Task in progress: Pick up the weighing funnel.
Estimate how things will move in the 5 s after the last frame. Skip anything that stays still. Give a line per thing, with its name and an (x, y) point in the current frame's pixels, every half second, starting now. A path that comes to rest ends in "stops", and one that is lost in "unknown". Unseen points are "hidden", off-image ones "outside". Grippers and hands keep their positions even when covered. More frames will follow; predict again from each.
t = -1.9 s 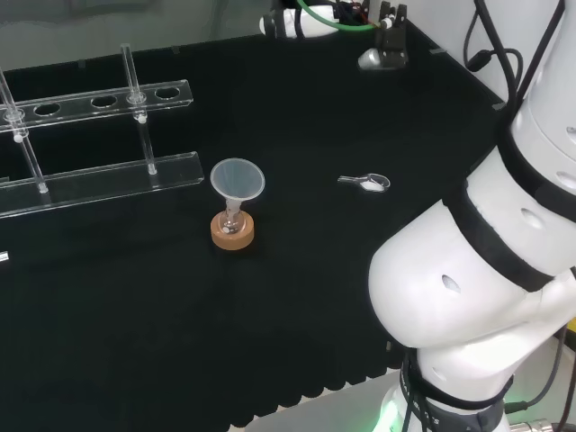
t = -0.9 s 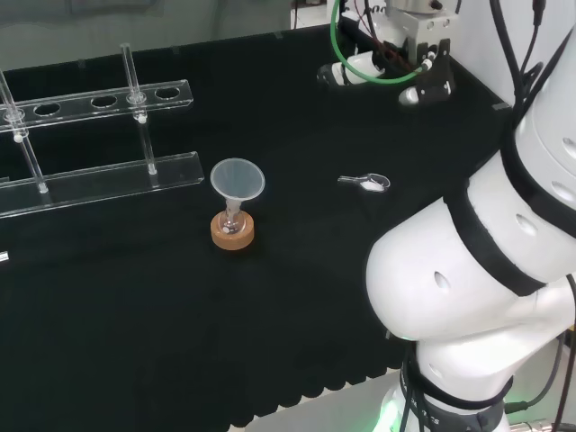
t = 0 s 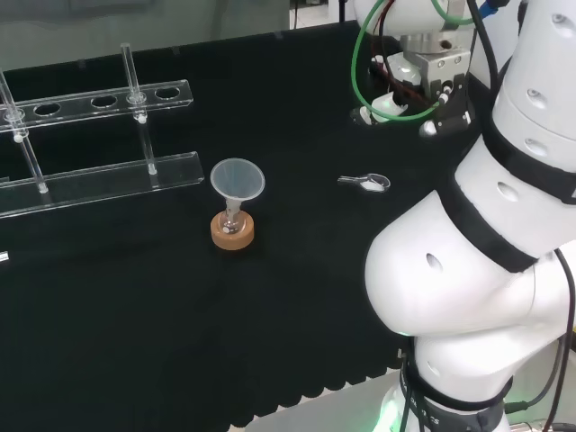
robot's hand: (362, 106) (369, 127) (366, 149) (367, 166) (365, 178) (360, 185) (363, 189) (365, 190) (366, 191) (370, 192) (374, 183)

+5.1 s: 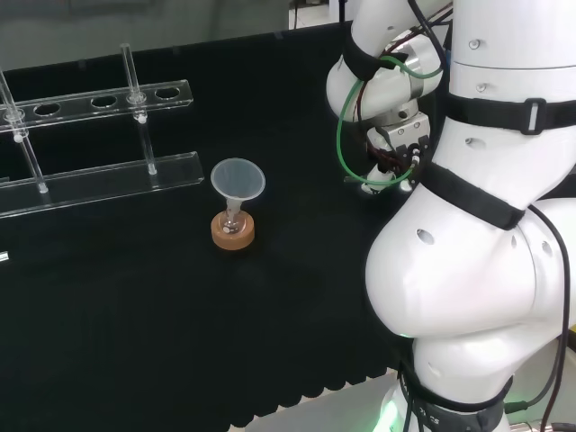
glass weighing funnel with white powder: (373, 183) (388, 186) (396, 188) (396, 188) (396, 188) (396, 188) (396, 188) (397, 189) (393, 191) (389, 189) (387, 167)
robot's hand: (375, 182) (383, 159) (383, 149) (387, 156) (408, 166) (407, 181) (397, 189) (404, 196) (405, 199) (402, 197) (403, 172)

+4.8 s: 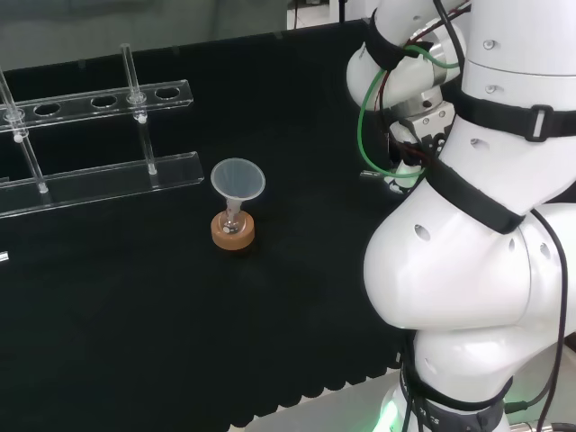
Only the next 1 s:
glass weighing funnel with white powder: (389, 178) (385, 150) (364, 125)
robot's hand: (403, 183) (400, 152) (378, 129)

